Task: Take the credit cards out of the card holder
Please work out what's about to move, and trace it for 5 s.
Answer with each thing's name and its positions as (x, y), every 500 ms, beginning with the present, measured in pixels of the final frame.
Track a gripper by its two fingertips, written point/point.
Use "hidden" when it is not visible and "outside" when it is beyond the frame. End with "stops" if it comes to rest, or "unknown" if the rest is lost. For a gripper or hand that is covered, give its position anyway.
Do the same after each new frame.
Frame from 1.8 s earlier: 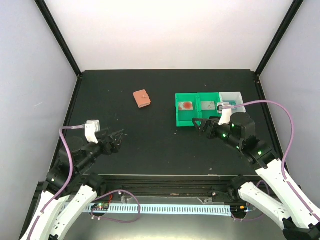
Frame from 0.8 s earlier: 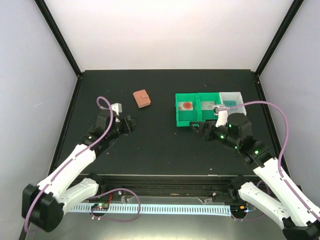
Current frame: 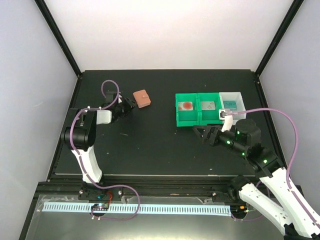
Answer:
pink leather card holder: (142, 98) (142, 98) (142, 99) (142, 107) (152, 130) (156, 147) (157, 154) stops
left gripper: (135, 101)/(134, 106) (138, 100)/(136, 104) (139, 101)/(138, 105) (139, 110)/(138, 111) (147, 132)/(147, 133) (150, 149)/(150, 150) (152, 156)/(152, 158) (147, 156)/(148, 159) (141, 156)/(143, 160) (139, 156)/(142, 160) (146, 155)/(147, 158)
right gripper: (193, 127)/(201, 139) (192, 128)/(200, 139) (193, 129)/(202, 140) (196, 130)/(204, 142) (194, 136)/(201, 146) (183, 149)/(191, 156) (170, 153)/(171, 160) (160, 151)/(162, 159) (153, 149)/(159, 159) (152, 149)/(158, 160) (156, 150)/(161, 161)

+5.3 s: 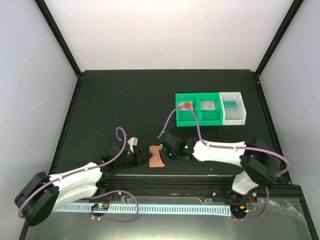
pink leather card holder: (157, 157) (159, 156) (156, 157) (160, 158) (163, 160) stops
left gripper: (152, 155)/(151, 156) (156, 149)/(155, 152) (155, 153)/(153, 155) (153, 155)/(152, 157) (152, 156)/(152, 157) stops
right gripper: (159, 151)/(163, 161) (163, 148)/(165, 156) (163, 149)/(166, 157) (170, 153)/(172, 159) (167, 155)/(171, 161) (158, 158)/(164, 165) (160, 155)/(164, 164) (165, 153)/(169, 163) (164, 153)/(170, 162) (159, 156)/(165, 163) (164, 159)/(167, 161)

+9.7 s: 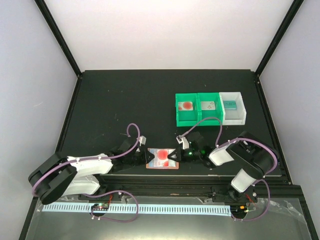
white card with red circles: (162, 158) (163, 158) (163, 158) (163, 158) (164, 158) (165, 158) (167, 156) (167, 150) (165, 148) (165, 150) (164, 155)
left gripper: (154, 156)/(154, 157) (151, 158)/(151, 159) (151, 159)/(151, 160) (156, 159)/(156, 160) (159, 159)/(159, 160) (161, 158)/(161, 160) (161, 157)/(161, 159) (161, 150)/(158, 154) (160, 148)/(158, 151) (160, 149)/(159, 151) (160, 154)/(159, 155)
right gripper: (167, 156)/(169, 158) (167, 157)/(168, 158) (167, 157)/(168, 158) (166, 157)/(167, 158) (166, 156)/(167, 158) (166, 156)/(167, 157) (168, 155)/(169, 156) (168, 150)/(169, 151) (166, 148)/(167, 149) (165, 148)/(167, 150) (168, 149)/(171, 152)

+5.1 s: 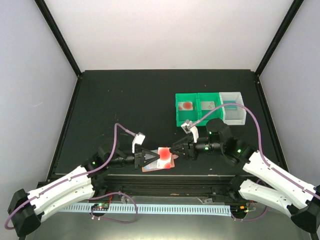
white card with red circles: (164, 157) (165, 169) (164, 171) (167, 160) (171, 148) (176, 133) (186, 107) (187, 103) (185, 103) stops
left gripper: (160, 156)/(159, 157) (161, 165)/(160, 167) (161, 168)/(159, 169) (158, 163)/(156, 165) (156, 157)/(153, 161) (154, 154)/(150, 157) (150, 157)/(148, 160) (151, 157)/(149, 160) (153, 157)/(150, 160) (155, 157)/(151, 160) (156, 156)/(152, 160)
right gripper: (170, 149)/(173, 152) (171, 154)/(176, 156) (167, 161)/(168, 163) (170, 151)/(171, 152) (174, 140)/(175, 142) (178, 127)/(179, 129) (189, 104)/(190, 108) (187, 101)/(188, 104) (184, 100)/(185, 103) stops

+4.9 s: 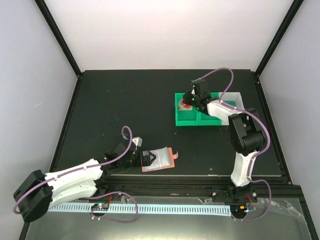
right gripper: (183, 98)/(185, 103) (184, 94)/(187, 101) (179, 106)/(183, 113) (167, 135)/(172, 141) (157, 150)/(163, 155) (156, 154)/(162, 159) (157, 156)/(162, 161) stops

